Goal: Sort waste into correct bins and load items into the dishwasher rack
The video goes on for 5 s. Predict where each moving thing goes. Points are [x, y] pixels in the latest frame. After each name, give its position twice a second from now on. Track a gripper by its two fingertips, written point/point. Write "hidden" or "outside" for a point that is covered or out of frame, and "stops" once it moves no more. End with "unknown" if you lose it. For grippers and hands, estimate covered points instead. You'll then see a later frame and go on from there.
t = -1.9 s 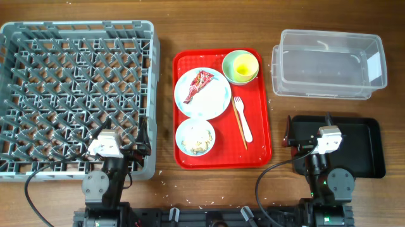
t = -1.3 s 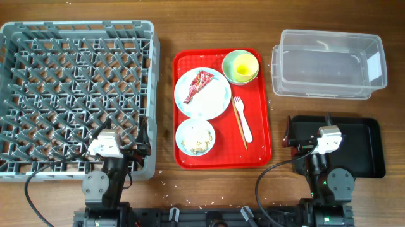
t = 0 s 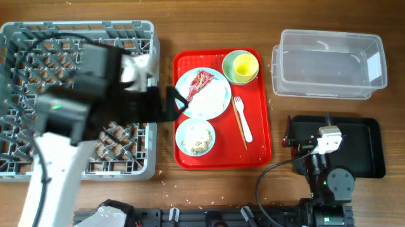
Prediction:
crumpled white napkin: [208, 100] [208, 100] [208, 100] [208, 100] [208, 100] [208, 100] [206, 99] [229, 73] [314, 77] [334, 106] [330, 116]
robot's left gripper: [152, 107]/[184, 103] [163, 95]/[200, 93] [68, 112]/[96, 86] [66, 114]/[92, 86] stops
robot's right gripper: [289, 116]/[325, 113] [289, 116]/[325, 113] [289, 116]/[325, 113] [308, 125]/[298, 111] [197, 66]/[229, 63] [212, 90]/[229, 90] [219, 95]/[219, 95] [229, 71]/[229, 71] [345, 27]/[345, 28] [327, 50]/[353, 71] [333, 119]/[341, 135]

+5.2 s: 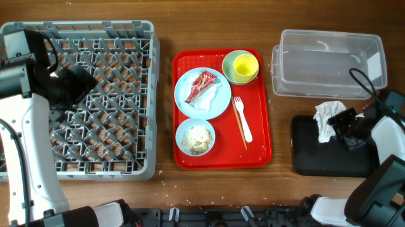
crumpled white napkin: [328, 120] [330, 118] [335, 58] hidden [299, 67] stops
red snack wrapper: [201, 86] [201, 86] [201, 86] [201, 86] [200, 86] [198, 86] [196, 87] [196, 87] [232, 58] [306, 66] [330, 71]
robot's right gripper: [328, 123]/[335, 136] [330, 133]/[330, 133] [359, 53]/[359, 53] [307, 28]/[319, 46] [191, 83]/[207, 89] [188, 91]/[197, 100] [182, 91]/[187, 98] [188, 94]/[192, 98] [197, 89]/[198, 89] [316, 54]/[320, 61] [215, 76]/[234, 79]

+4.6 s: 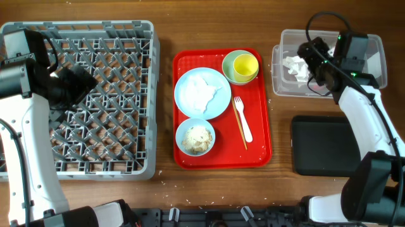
crumpled white napkin: [201, 93] [201, 93] [200, 93] [243, 44] [318, 67] [318, 67] [318, 67] hidden hidden [318, 67] [318, 67]
robot's left gripper: [67, 113]/[93, 86] [67, 113]/[93, 86] [67, 113]/[93, 86] [67, 114]/[93, 86] [67, 114]/[93, 86] [67, 113]/[93, 86] [91, 113]/[114, 86] [180, 126]/[203, 122] [197, 137]/[220, 135] [205, 137]/[219, 136] [210, 142]/[222, 140]
robot's right gripper: [300, 45]/[312, 63] [199, 89]/[219, 90] [199, 90]/[216, 91] [255, 47]/[255, 47] [301, 40]/[323, 60] [228, 115]/[257, 121] [291, 97]/[324, 117] [273, 75]/[303, 92] [341, 75]/[373, 97] stops

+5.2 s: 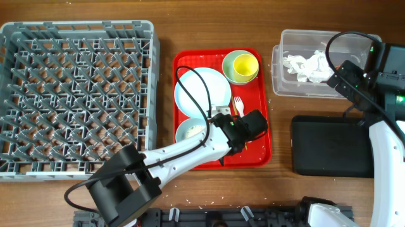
small light blue bowl: [196, 137] [196, 137] [196, 137] [197, 136] [202, 131] [205, 131] [256, 121] [295, 123] [328, 128] [335, 125] [339, 127]
rice and food scraps: [197, 139] [197, 139] [197, 139] [198, 138] [203, 133] [206, 133] hidden hidden [335, 137] [338, 137] [338, 148]
robot's left gripper: [211, 143]/[225, 142] [129, 129]/[151, 113] [54, 174]/[65, 133] stops
robot's right gripper: [342, 75]/[374, 97] [342, 75]/[374, 97] [259, 85]/[283, 96] [170, 166]/[184, 155] [170, 150]/[186, 136] [185, 141]/[189, 138] [219, 123]/[219, 123] [336, 110]/[336, 110] [338, 116]/[338, 116] [337, 116]/[337, 116] [354, 118]/[354, 118]

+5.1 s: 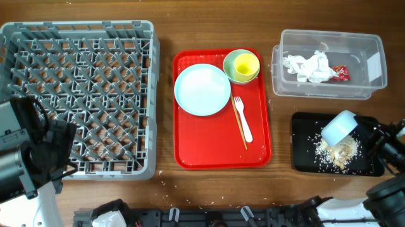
small light blue bowl: [340, 128] [344, 124] [328, 141] [245, 134] [206, 135] [201, 138] stops
robot's left gripper: [54, 174]/[65, 133] [54, 174]/[65, 133] [54, 174]/[65, 133] [54, 174]/[65, 133] [54, 174]/[65, 133] [54, 174]/[65, 133] [58, 170]/[69, 130] [165, 130]/[195, 119] [215, 143]/[236, 140] [215, 138]/[231, 136] [217, 141]/[223, 140]
robot's right gripper: [355, 118]/[355, 118] [361, 115]/[360, 115] [336, 130]/[336, 130] [246, 129]/[247, 129] [180, 145]/[200, 140] [283, 97]/[317, 113] [290, 98]/[324, 116] stops

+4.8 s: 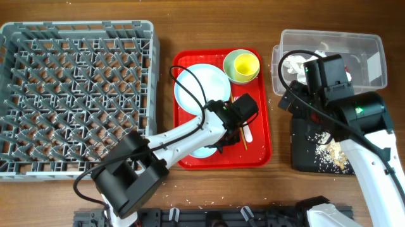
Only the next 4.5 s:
small light blue bowl: [201, 139] [198, 133] [167, 99] [105, 41] [87, 54] [75, 66] [74, 76] [73, 84] [74, 89] [74, 94]
robot's left gripper: [216, 140]/[225, 139] [219, 145]/[219, 145] [195, 93]/[195, 93] [109, 35]/[109, 35] [71, 52]/[71, 52] [74, 57]/[74, 57] [67, 73]/[64, 68] [45, 96]/[41, 83] [77, 72]/[77, 72] [67, 90]/[67, 90]

